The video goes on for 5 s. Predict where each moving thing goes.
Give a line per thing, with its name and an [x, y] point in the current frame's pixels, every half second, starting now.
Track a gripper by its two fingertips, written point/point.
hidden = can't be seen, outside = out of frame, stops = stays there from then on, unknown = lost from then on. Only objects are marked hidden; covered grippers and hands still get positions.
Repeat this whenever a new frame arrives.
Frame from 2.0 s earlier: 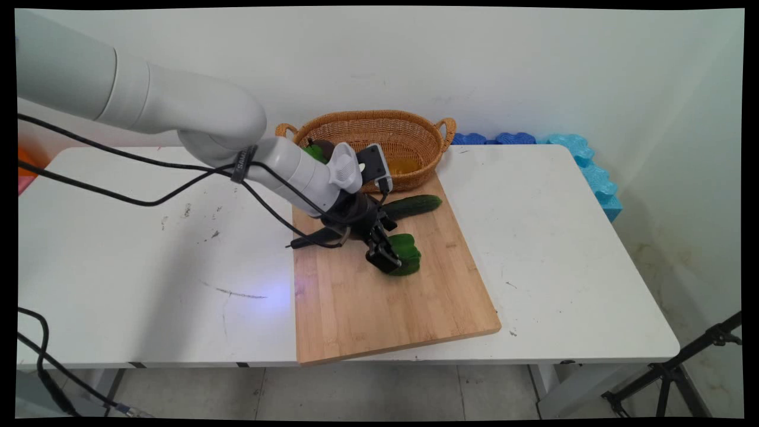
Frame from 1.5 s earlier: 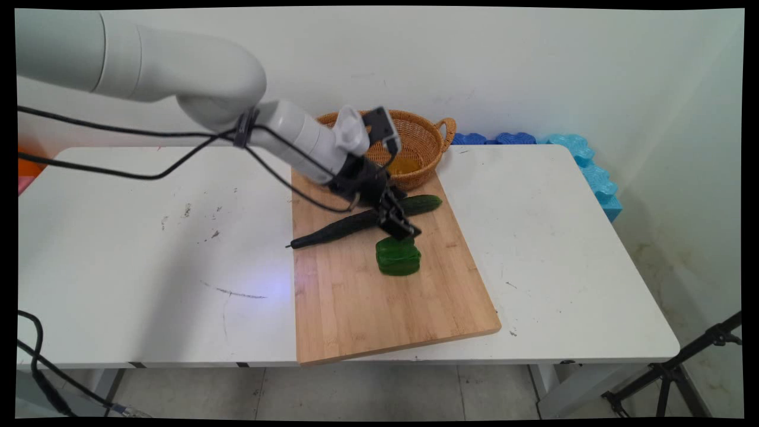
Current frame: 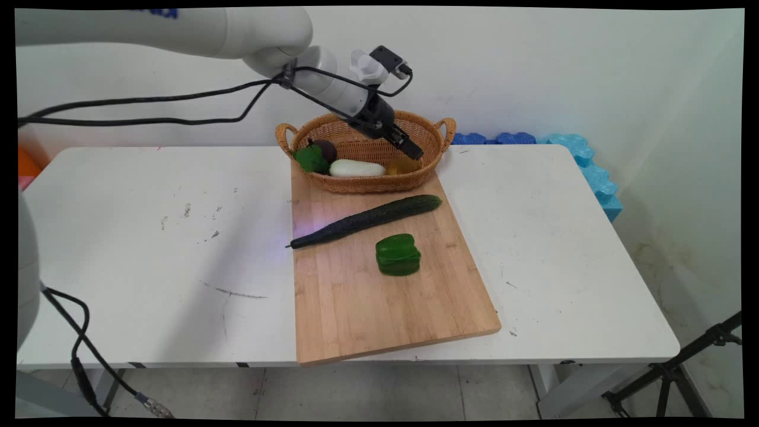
black two-finger gripper: [417, 158]/[422, 153] [418, 163]/[423, 154] [419, 166]/[420, 155] [420, 165]/[405, 155] [417, 166]/[393, 159] [414, 168]/[388, 163] [407, 165]/[394, 161] [404, 164]/[397, 159] [414, 160]/[388, 154] [413, 162]/[384, 156] [411, 165]/[384, 159]

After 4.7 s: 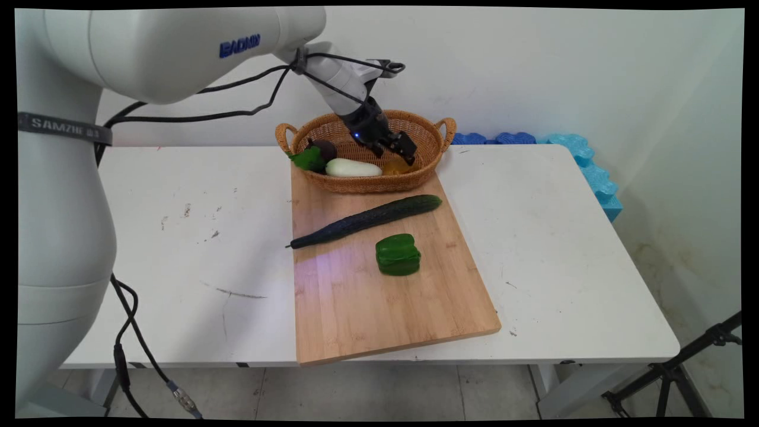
yellow-brown potato: [398, 168] [398, 168] [397, 168] [397, 165] [403, 155] [402, 144] [397, 141] [381, 165] [360, 200] [340, 234] [334, 256]
black two-finger gripper: [412, 164]/[383, 158] [411, 166]/[385, 160] [411, 169]/[386, 163] [411, 169]/[389, 162] [416, 158]/[395, 150] [412, 150]/[397, 139] [404, 151]/[400, 137] [384, 178]/[384, 160] [360, 214]/[361, 193] [336, 250]/[338, 226] [329, 273]/[330, 247]

